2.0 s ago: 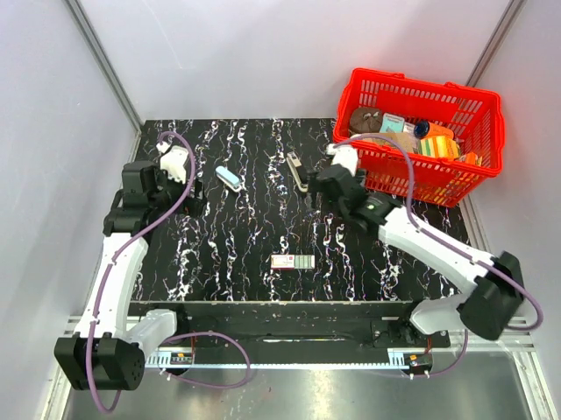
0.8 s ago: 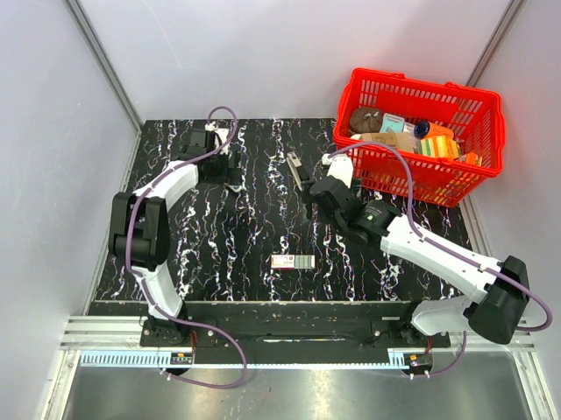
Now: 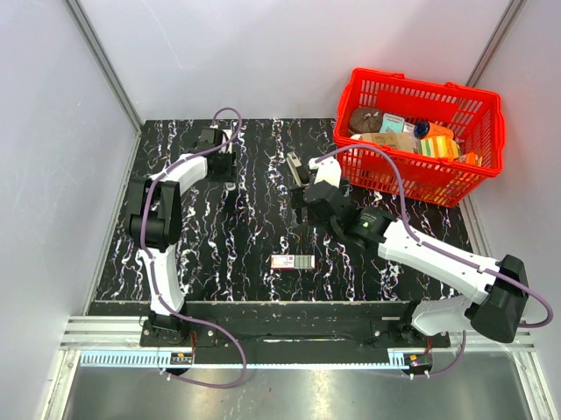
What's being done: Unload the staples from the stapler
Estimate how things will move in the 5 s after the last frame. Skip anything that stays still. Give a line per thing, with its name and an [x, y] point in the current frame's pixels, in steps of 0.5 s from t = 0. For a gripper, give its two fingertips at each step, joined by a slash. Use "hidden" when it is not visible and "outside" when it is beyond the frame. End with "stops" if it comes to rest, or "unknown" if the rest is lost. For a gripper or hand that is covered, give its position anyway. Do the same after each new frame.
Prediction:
light blue stapler: [229, 177] [222, 197] [218, 221] [219, 221] [219, 221] [219, 221] [219, 221] [222, 220] [229, 222] [223, 202] [215, 205]
left gripper: [231, 182]/[232, 172] [221, 204]/[224, 194] [216, 226]/[219, 216] [194, 209]/[192, 195] [174, 212]/[168, 195] [175, 221]/[172, 204] [176, 224]/[173, 207] [178, 225]/[174, 207] [193, 231]/[188, 214] [209, 239]/[206, 223] [213, 229]/[209, 216]
right gripper: [298, 224]/[294, 205] [296, 226]/[291, 207] [287, 237]/[283, 217] [251, 226]/[249, 207] [204, 219]/[220, 216] [207, 230]/[225, 224] [207, 229]/[225, 224] [215, 225]/[228, 222] [224, 227]/[236, 224] [219, 207]/[227, 194] [211, 207]/[222, 198]

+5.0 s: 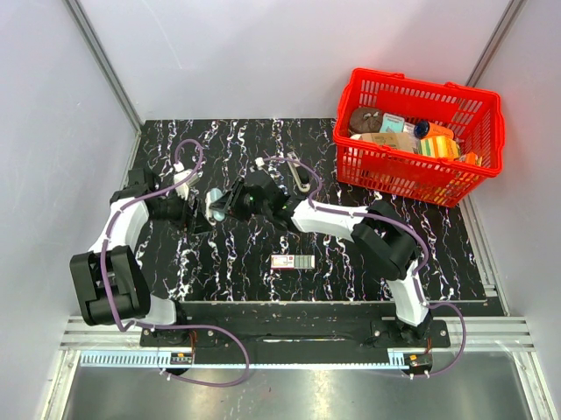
light blue stapler: [215, 205] [216, 207] [219, 211] [218, 216] [222, 220] [231, 237] [235, 241] [226, 207] [223, 207] stops
left gripper: [213, 229]/[209, 216] [212, 228]/[208, 216] [210, 225]/[207, 217] [203, 223]/[201, 216] [202, 220]/[199, 214] [199, 222]/[196, 216] [198, 216]/[195, 211] [220, 243]/[217, 227] [217, 235]/[214, 221] stops
right gripper: [211, 207]/[222, 198] [211, 210]/[222, 201] [215, 218]/[223, 208] [216, 227]/[224, 216] [224, 231]/[230, 219] [235, 243]/[237, 230] [240, 245]/[240, 231] [228, 216]/[230, 203] [221, 215]/[227, 203] [218, 217]/[226, 205] [217, 218]/[225, 207]

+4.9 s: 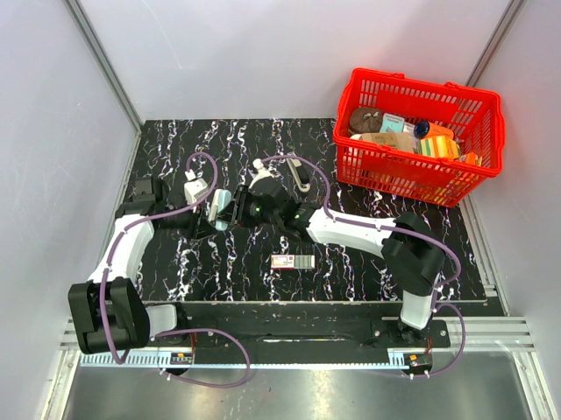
light blue stapler: [220, 208] [219, 212] [220, 216] [211, 203] [220, 208] [220, 207] [218, 209] [221, 217] [227, 234] [228, 234] [225, 216]
left gripper: [216, 233]/[212, 220] [210, 228]/[207, 218] [205, 221]/[203, 214] [205, 213]/[203, 207] [210, 220]/[208, 214] [211, 225]/[209, 216] [211, 226]/[209, 216] [209, 219]/[206, 212] [215, 224]/[213, 217] [217, 226]/[216, 219] [209, 226]/[207, 214]
right gripper: [217, 217]/[225, 206] [215, 224]/[223, 213] [219, 231]/[226, 219] [236, 252]/[240, 232] [219, 241]/[230, 221] [213, 224]/[225, 207] [212, 220]/[222, 209] [218, 230]/[225, 218] [231, 248]/[232, 234] [232, 249]/[233, 235] [222, 226]/[228, 217]

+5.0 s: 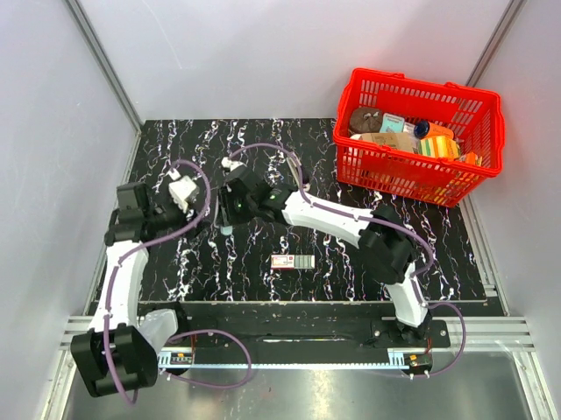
light blue stapler: [224, 214] [224, 227] stops
beige and black stapler: [298, 171] [298, 171] [298, 171] [298, 171] [298, 171] [298, 171] [298, 171] [298, 171] [298, 172] [292, 178] [276, 195]
left gripper: [209, 226]/[206, 213] [192, 206]/[180, 194] [193, 207]/[180, 197] [193, 208]/[180, 198] [193, 209]/[180, 198] [204, 210]/[190, 200] [215, 212]/[203, 202] [220, 212]/[208, 202] [222, 212]/[210, 203] [238, 217]/[229, 205] [257, 218]/[250, 203]
right gripper: [221, 224]/[228, 216] [219, 231]/[231, 227] [214, 226]/[229, 224] [211, 224]/[234, 227] [210, 222]/[234, 226] [241, 186]/[260, 186] [272, 171]/[289, 168] [285, 175]/[303, 171] [290, 176]/[305, 173] [288, 181]/[300, 178] [275, 197]/[285, 195]

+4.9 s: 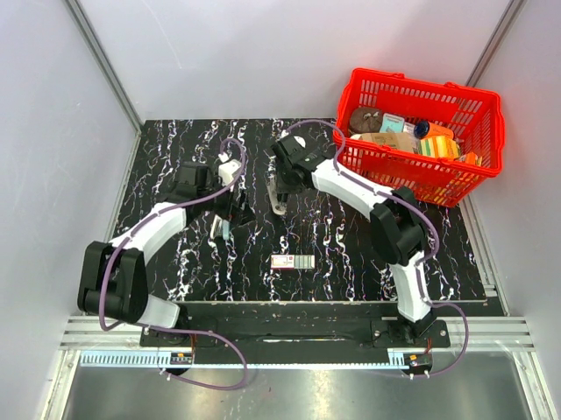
beige and black stapler: [277, 194] [273, 199] [269, 200] [269, 199] [272, 202] [272, 215] [270, 227] [267, 227] [265, 224] [265, 217] [266, 210]
left gripper: [255, 218]/[247, 204] [267, 216]/[260, 201] [271, 219]/[264, 203] [269, 223]/[264, 207] [264, 226]/[260, 212] [260, 220]/[256, 208] [258, 212]/[253, 202] [256, 211]/[251, 200] [255, 219]/[250, 207] [256, 232]/[252, 217] [258, 241]/[254, 224]
right gripper: [276, 196]/[287, 194] [271, 201]/[281, 199] [269, 204]/[276, 198] [270, 208]/[275, 197] [272, 215]/[278, 201] [273, 226]/[278, 213] [272, 234]/[277, 223] [268, 234]/[276, 225] [268, 231]/[275, 221] [267, 225]/[274, 214] [267, 220]/[274, 208]

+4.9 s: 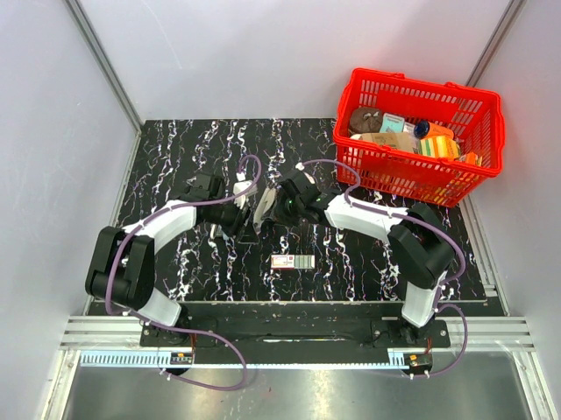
beige and black stapler: [266, 210] [266, 207] [268, 203] [273, 201] [282, 205] [287, 248] [285, 229] [295, 201] stops
left gripper: [259, 242]/[254, 225] [254, 236]/[251, 222] [251, 227]/[249, 216] [250, 215]/[249, 207] [259, 204]/[257, 198] [259, 186]/[257, 180] [254, 182]/[252, 175] [227, 185]/[235, 176] [223, 196]/[234, 187] [221, 203]/[231, 196] [214, 203]/[225, 198]
right gripper: [267, 220]/[273, 208] [267, 219]/[275, 207] [270, 219]/[278, 208] [277, 224]/[285, 213] [288, 233]/[294, 222] [292, 256]/[298, 246] [290, 236]/[294, 225] [295, 207]/[305, 204] [289, 203]/[306, 200] [273, 199]/[291, 197] [251, 205]/[263, 204]

